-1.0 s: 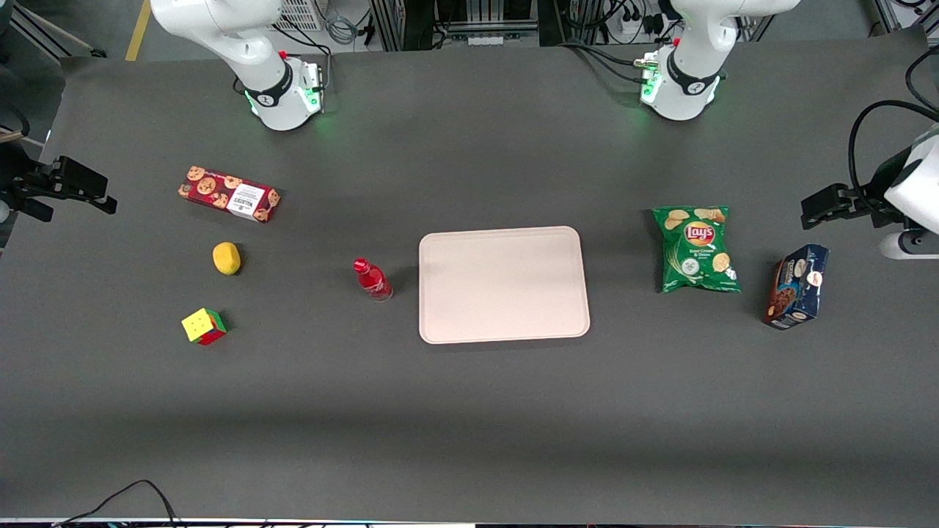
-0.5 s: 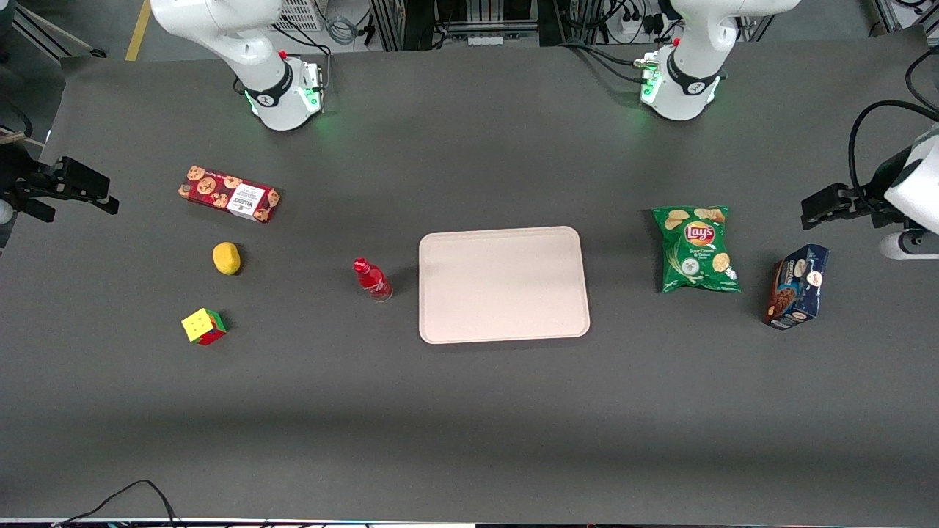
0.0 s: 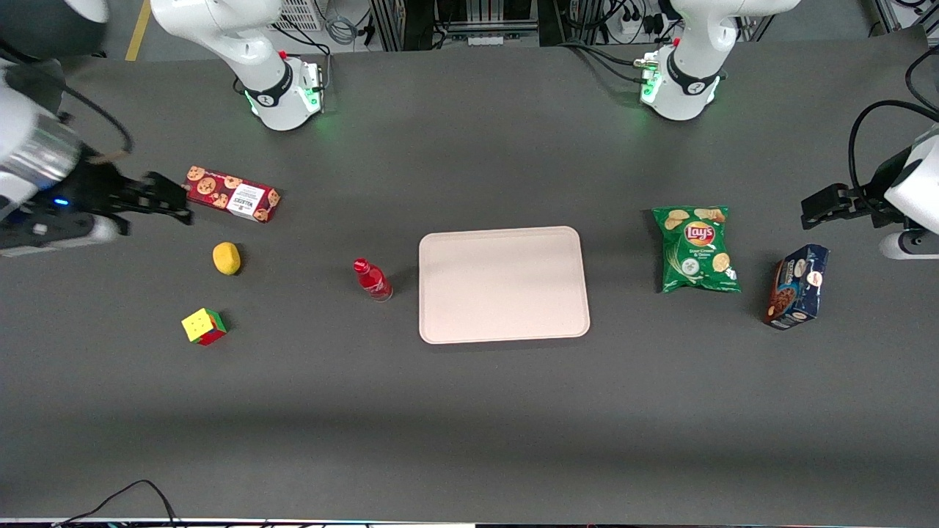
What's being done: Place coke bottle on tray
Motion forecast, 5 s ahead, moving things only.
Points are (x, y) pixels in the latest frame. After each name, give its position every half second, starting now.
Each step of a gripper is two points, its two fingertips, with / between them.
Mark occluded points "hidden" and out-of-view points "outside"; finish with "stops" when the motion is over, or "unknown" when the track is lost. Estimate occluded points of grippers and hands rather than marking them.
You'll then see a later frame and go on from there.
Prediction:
red coke bottle: (373, 279) (373, 279) (373, 279) (373, 279) (373, 279) (373, 279) (370, 276) (347, 256) (362, 233) (427, 257) (440, 287)
gripper: (130, 229)/(188, 220) (269, 263)/(321, 258) (330, 279)/(377, 276) (350, 277)/(392, 272) (343, 270)/(384, 265) (349, 270)/(381, 266) (357, 270)/(371, 268) (327, 238)/(344, 236) (336, 209)/(355, 207) (410, 241)/(428, 240) (430, 278)/(445, 278)

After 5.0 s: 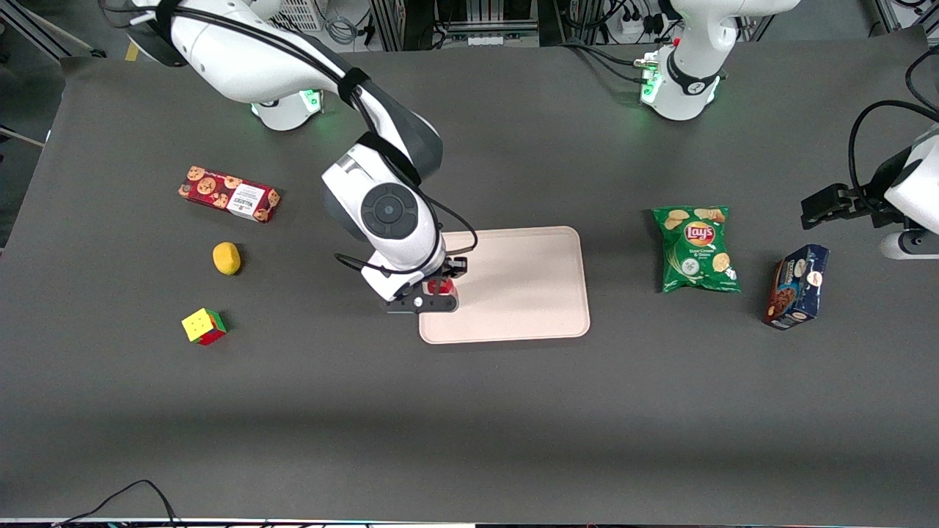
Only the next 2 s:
gripper: (430, 278)/(445, 278) (436, 272)/(454, 271) (422, 276)/(462, 277) (330, 261)/(381, 269) (163, 218)/(217, 221)

